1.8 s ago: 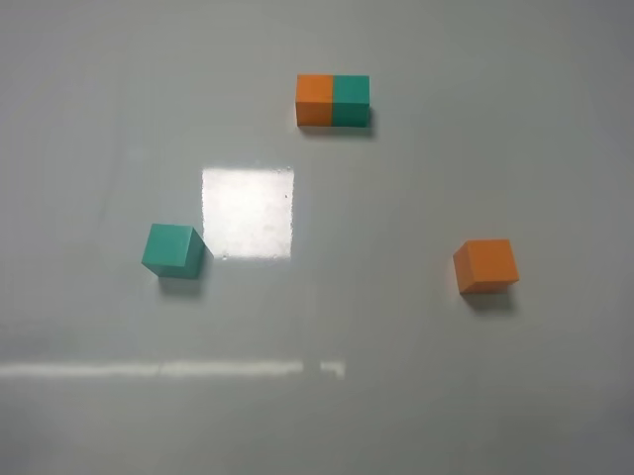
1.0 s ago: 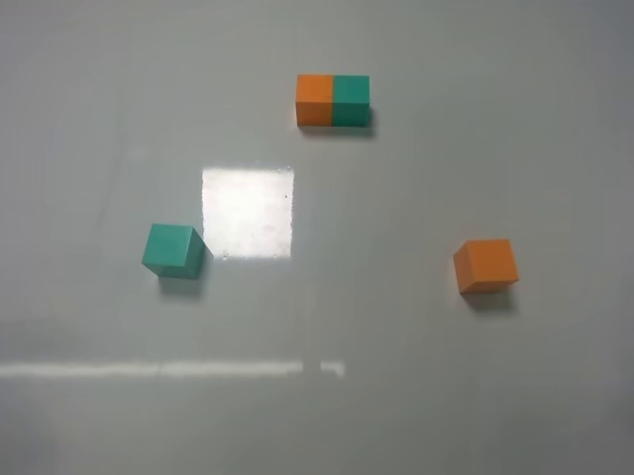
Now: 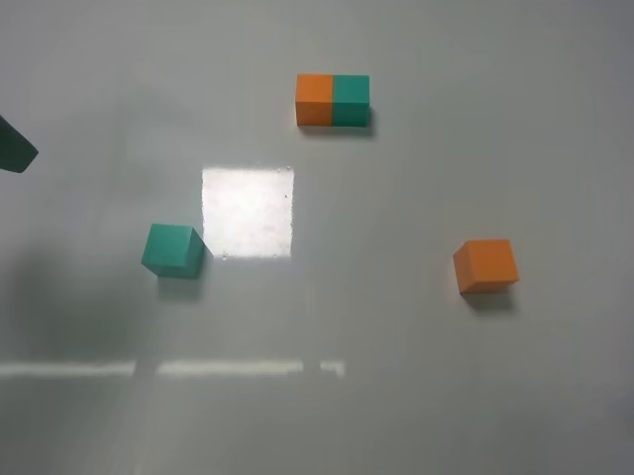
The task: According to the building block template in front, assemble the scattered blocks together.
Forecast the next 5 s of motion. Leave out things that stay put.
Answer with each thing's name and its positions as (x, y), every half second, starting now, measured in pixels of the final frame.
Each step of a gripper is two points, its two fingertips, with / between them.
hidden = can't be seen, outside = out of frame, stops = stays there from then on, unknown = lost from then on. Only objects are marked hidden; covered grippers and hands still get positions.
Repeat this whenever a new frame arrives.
orange cube: (485, 266) (485, 266) (485, 266) (485, 266) (485, 266) (485, 266) (487, 266) (473, 262) (419, 200) (277, 84) (110, 132)
black robot gripper: (31, 161)/(0, 107) (243, 175)/(234, 117) (382, 221)/(383, 169) (496, 255)/(502, 211) (537, 295)/(523, 233) (518, 300)/(505, 236) (499, 295)/(490, 243) (475, 285)/(468, 243) (419, 227)/(412, 179) (279, 125)/(259, 64) (114, 169)/(94, 112)

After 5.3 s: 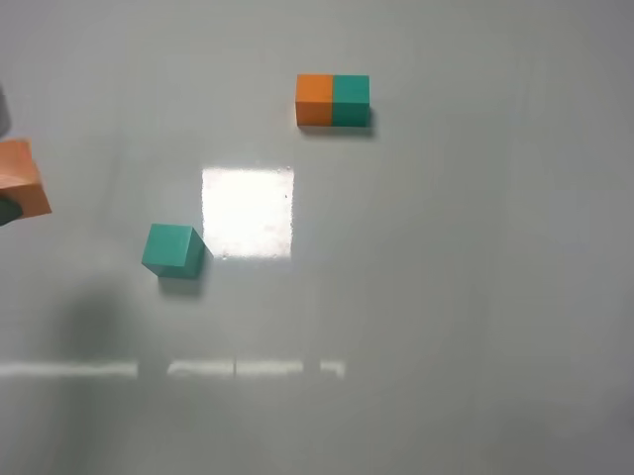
orange cube: (12, 179) (77, 211) (116, 233) (132, 252) (143, 257) (145, 257) (146, 256) (146, 256) (164, 242) (198, 220) (293, 207)
teal cube: (173, 251) (173, 251) (176, 253) (184, 253) (190, 252) (190, 252) (190, 251) (189, 251) (206, 239) (239, 218) (334, 206)
black robot gripper: (17, 211)/(0, 158) (83, 238)/(69, 191) (117, 257)/(108, 213) (130, 276)/(123, 233) (141, 286)/(135, 228) (171, 290)/(165, 221) (184, 286)/(177, 224) (191, 281)/(183, 229) (204, 265)/(197, 222) (231, 245)/(225, 200) (325, 230)/(322, 187)

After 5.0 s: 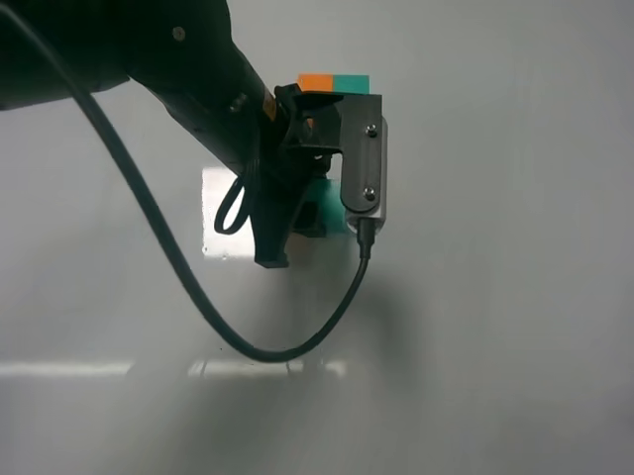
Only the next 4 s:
orange cube: (290, 208) (308, 206) stops
teal cube: (331, 206) (349, 204) stops
black robot gripper: (321, 231)/(318, 187) (344, 227)/(340, 184) (348, 232)/(343, 180) (350, 240)/(343, 171) (358, 213)/(351, 142) (310, 132)/(304, 77) (86, 66)/(61, 4) outside outside

